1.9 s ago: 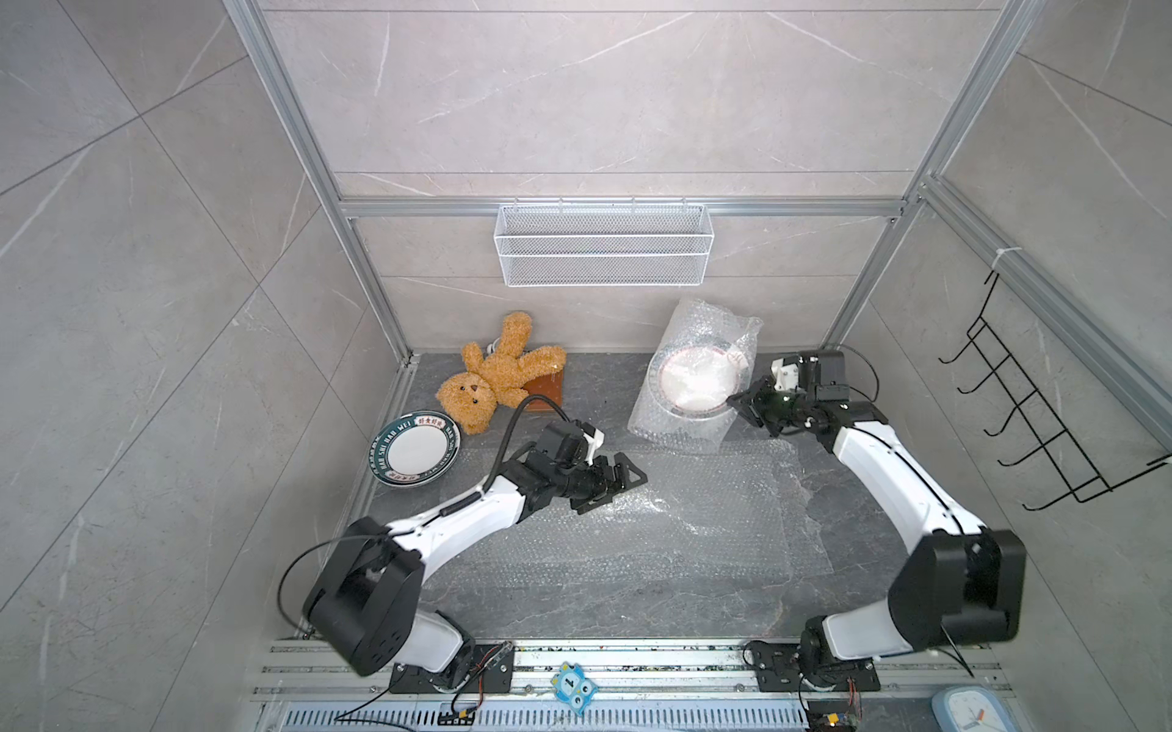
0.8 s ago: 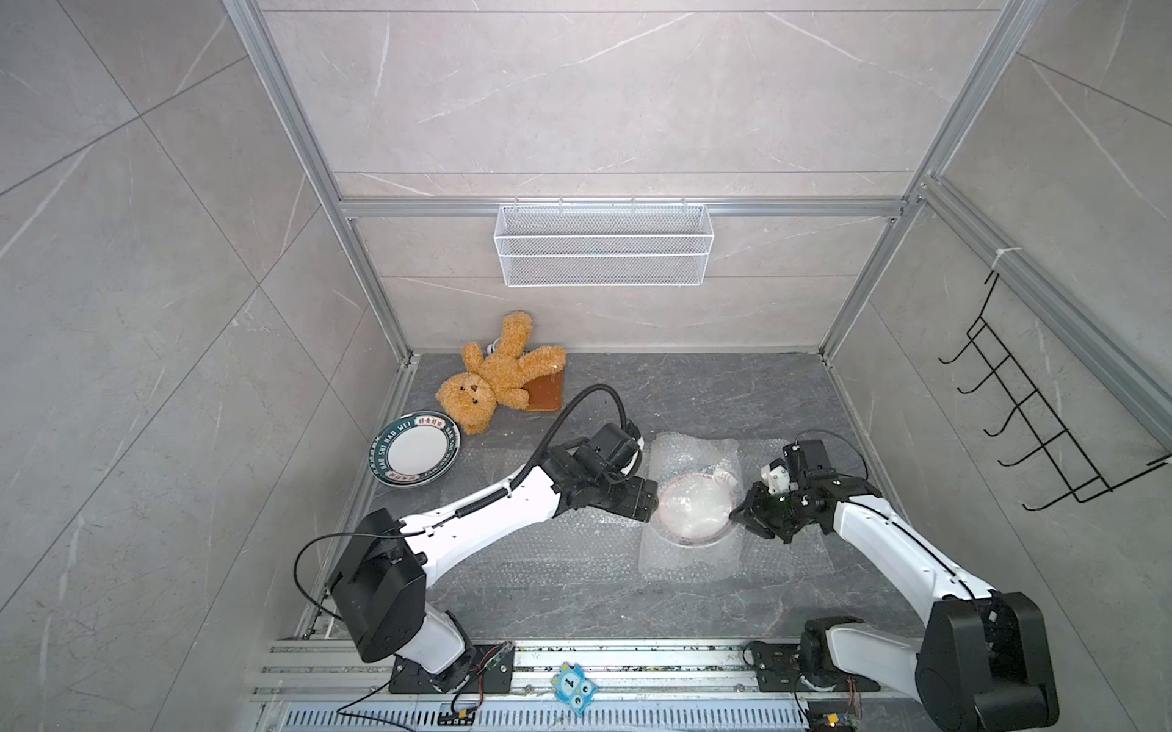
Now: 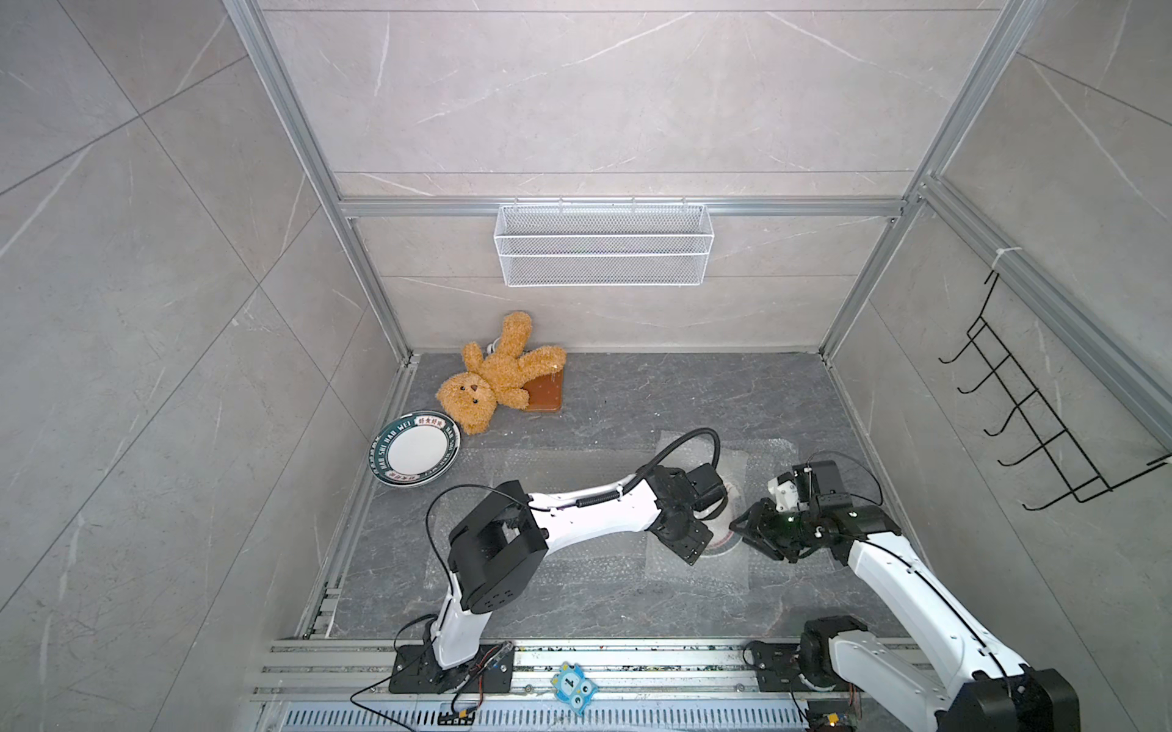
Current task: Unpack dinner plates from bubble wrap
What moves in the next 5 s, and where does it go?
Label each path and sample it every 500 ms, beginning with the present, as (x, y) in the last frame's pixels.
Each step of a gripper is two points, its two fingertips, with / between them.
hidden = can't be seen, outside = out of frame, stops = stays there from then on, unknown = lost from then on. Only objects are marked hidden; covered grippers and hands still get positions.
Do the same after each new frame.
left gripper: (701, 554)/(692, 562) (697, 546)/(686, 550) (696, 539)/(685, 542) (694, 532)/(685, 535) (682, 524)/(674, 528) (690, 534)/(683, 540) (722, 527)/(715, 532) (731, 520)/(723, 525) (728, 509)/(721, 516) (714, 507)/(707, 514) (682, 517)/(675, 522)
right gripper: (731, 523)/(736, 531) (725, 522)/(730, 530) (714, 524)/(720, 532) (703, 527)/(709, 535) (702, 524)/(707, 531) (708, 523)/(713, 531) (709, 523)/(714, 531) (714, 518)/(720, 525) (718, 500)/(723, 508) (718, 486)/(724, 496) (715, 480)/(720, 491)

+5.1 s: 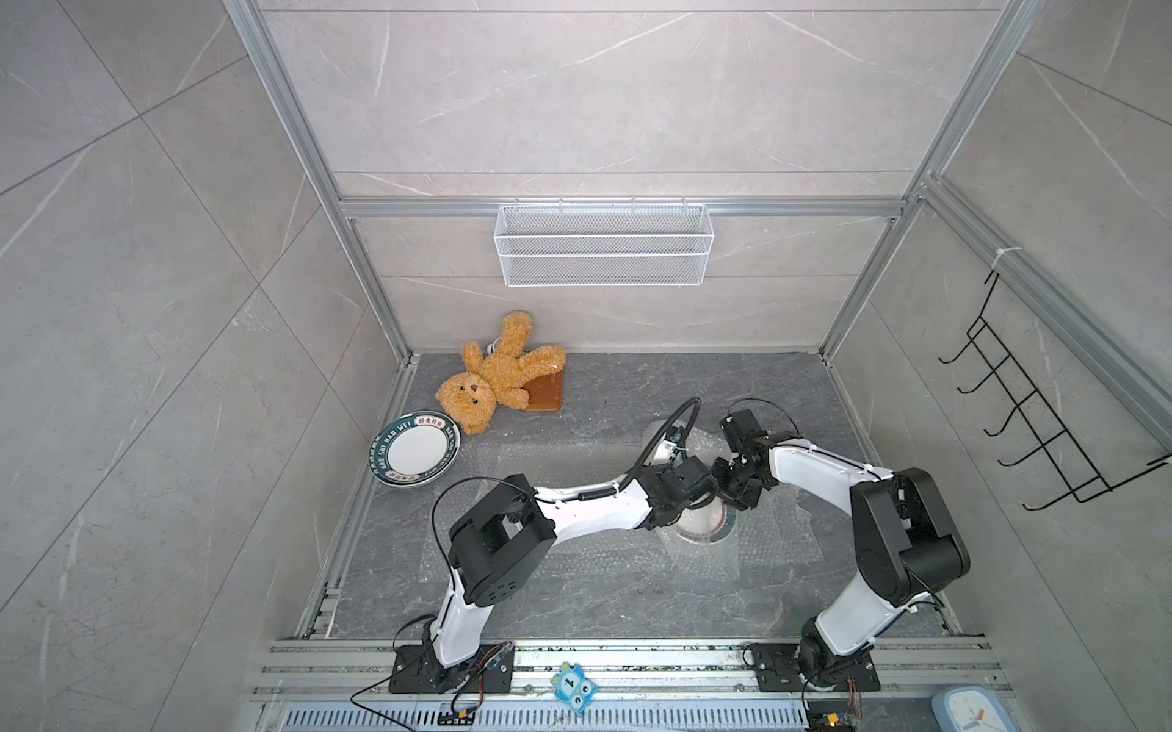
white plate with green and red rim: (694, 501) (690, 501) (689, 501) (689, 501) (688, 500) (688, 497) (694, 465) (758, 422) (741, 438) (694, 472) (693, 475)
clear bubble wrap sheet: (692, 501) (681, 501) (670, 501) (675, 501) (679, 500) (683, 497) (693, 473) (758, 433) (759, 445) (735, 474) (736, 475)
left gripper: (678, 518)/(670, 523) (620, 503)/(612, 509) (571, 467)/(560, 448) (627, 481)/(619, 463) (661, 491)/(654, 475) (655, 490)/(651, 479) (655, 464)/(651, 457) (715, 425)/(710, 417) (702, 443)/(696, 436) (660, 477)/(656, 469) (648, 470)/(656, 457)
right gripper: (714, 479)/(720, 490) (708, 477)/(714, 485) (707, 463)/(716, 472) (705, 478)/(730, 501) (702, 489)/(739, 520) (709, 463)/(743, 494) (747, 422)/(783, 457) (794, 386)/(832, 428) (797, 413)/(832, 450) (786, 457)/(818, 485) (790, 463)/(816, 486)

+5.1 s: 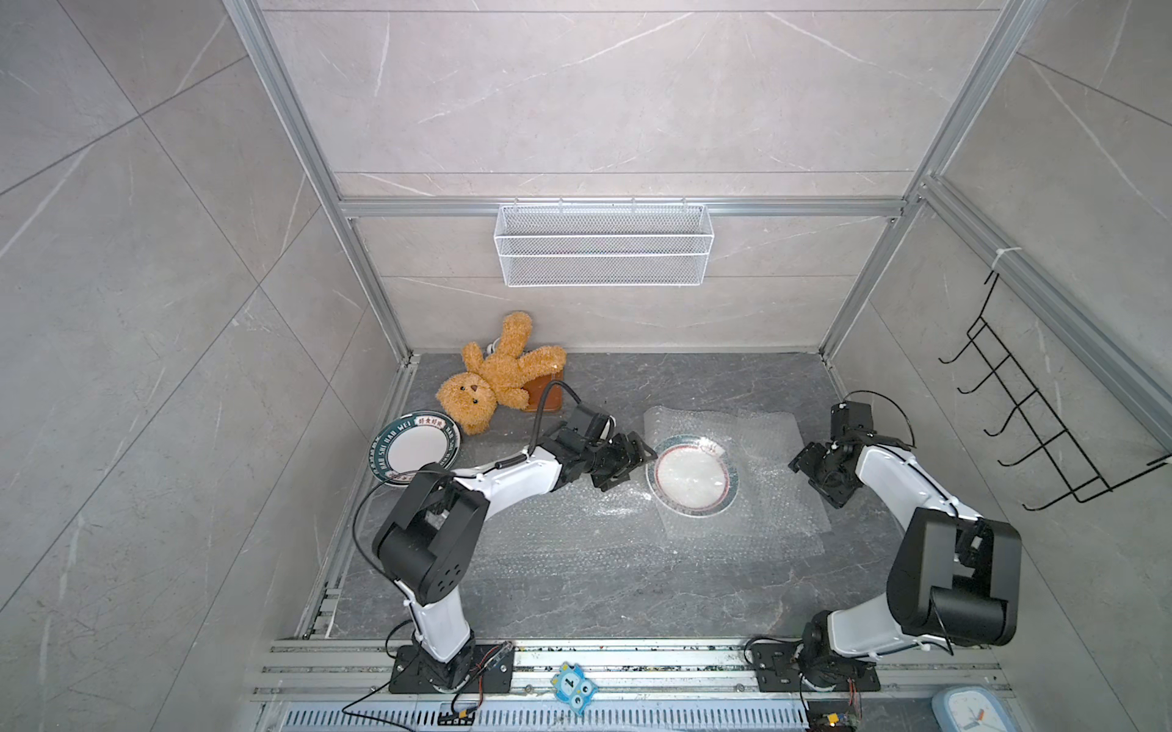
clear bubble wrap sheet: (736, 476) (736, 476) (734, 472) (723, 466) (683, 475) (643, 483) (628, 488) stops
left gripper: (645, 468)/(656, 454) (617, 439)/(629, 428) (608, 434)/(610, 420) (602, 433)/(584, 413) (555, 444)/(540, 424) (508, 455)/(497, 435) (528, 465)/(518, 444) (592, 475)/(582, 452) (639, 481)/(629, 459) stops
right gripper: (791, 465)/(815, 487) (789, 459)/(806, 478) (780, 448)/(796, 465) (757, 431)/(766, 442) (642, 440)/(650, 451) (528, 449)/(534, 460) (549, 458)/(556, 471) (660, 468)/(672, 485) (730, 475)/(744, 494) (726, 477)/(739, 490) (736, 472)/(741, 483)

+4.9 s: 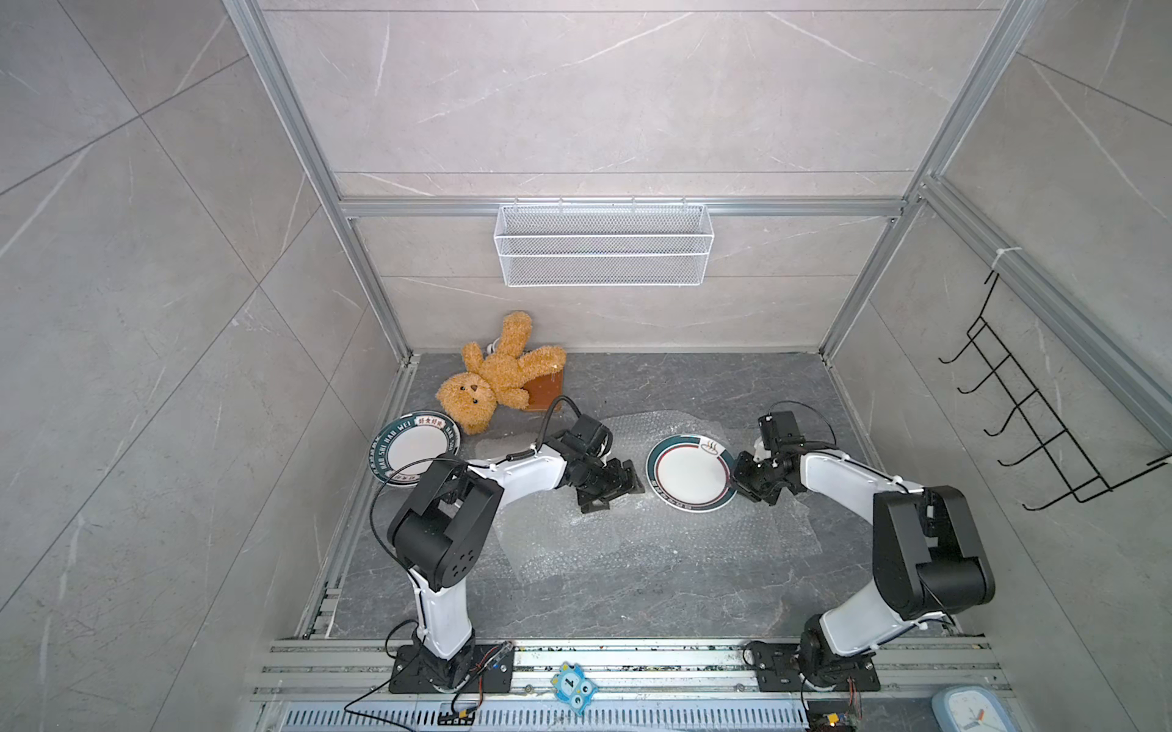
white plate with green and red rim: (692, 472) (701, 471) (697, 464) (685, 454) (685, 454) (673, 464) (628, 467) (512, 455) (425, 450) (416, 448) (414, 448)
left gripper: (643, 490)/(632, 465) (648, 478)/(629, 452) (646, 470)/(639, 448) (639, 467)/(656, 450) (642, 467)/(649, 456) (632, 477)/(636, 470) (586, 488)/(591, 481) (481, 489)/(485, 480) (404, 487)/(407, 478) (395, 482)/(399, 473) (394, 481)/(397, 471)
right gripper: (733, 474)/(738, 485) (744, 466)/(748, 476) (743, 462)/(747, 470) (733, 459)/(738, 467) (733, 459)/(738, 467) (724, 444)/(738, 462) (712, 419)/(738, 451) (694, 433)/(721, 461) (678, 448)/(705, 474) stops

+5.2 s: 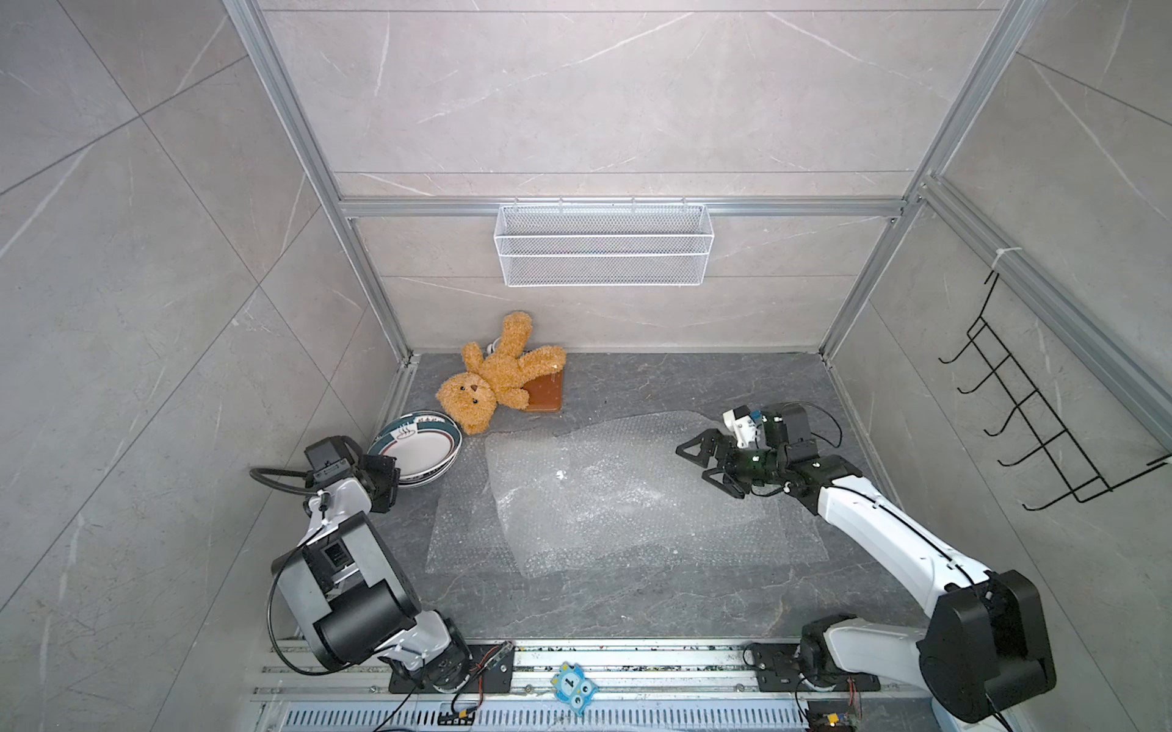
left gripper: (394, 481)/(397, 470) (390, 487)/(399, 457) (454, 473)/(475, 445) (521, 491)/(509, 477) (589, 511)/(540, 512) (585, 514)/(549, 516) (573, 510)/(549, 512) (562, 493)/(540, 495) (561, 482)/(540, 484) (537, 480)/(519, 484) (509, 479)/(492, 484)
right gripper: (676, 450)/(703, 476) (674, 452)/(701, 478) (696, 445)/(729, 472) (711, 459)/(743, 484) (724, 475)/(755, 497) (725, 476)/(749, 491) (730, 473)/(740, 482) (733, 464)/(740, 472) stops

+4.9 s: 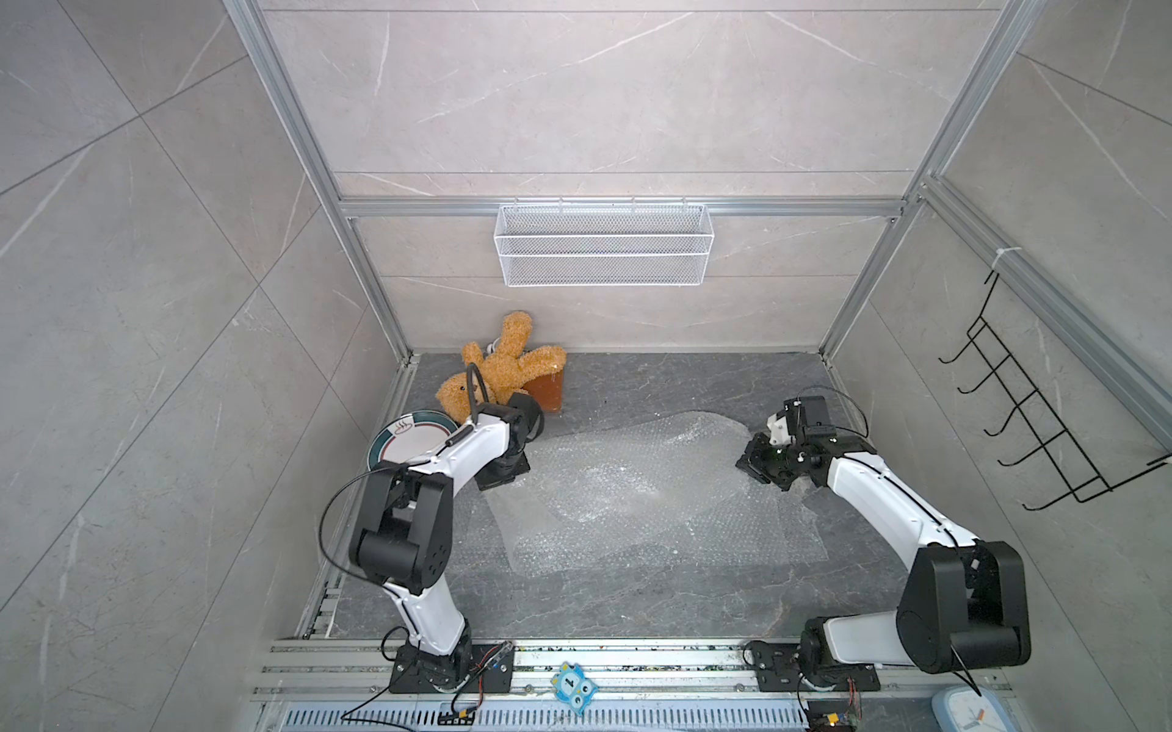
left gripper: (502, 481)/(485, 487) (559, 465)/(537, 467) (595, 531)/(580, 525) (581, 513)/(565, 509) (567, 495)/(550, 493) (553, 478)/(535, 478) (539, 475)/(521, 476) (525, 473)/(508, 474) (511, 470)/(494, 472) (493, 476)/(479, 480) (480, 454)/(480, 446)
right gripper: (736, 463)/(744, 470) (738, 459)/(745, 467) (736, 459)/(744, 467) (738, 454)/(745, 462) (740, 450)/(747, 457) (742, 445)/(749, 452) (742, 445)/(750, 453) (743, 446)/(750, 453) (744, 447)/(751, 454) (747, 443)/(754, 451) (773, 443)/(781, 450)

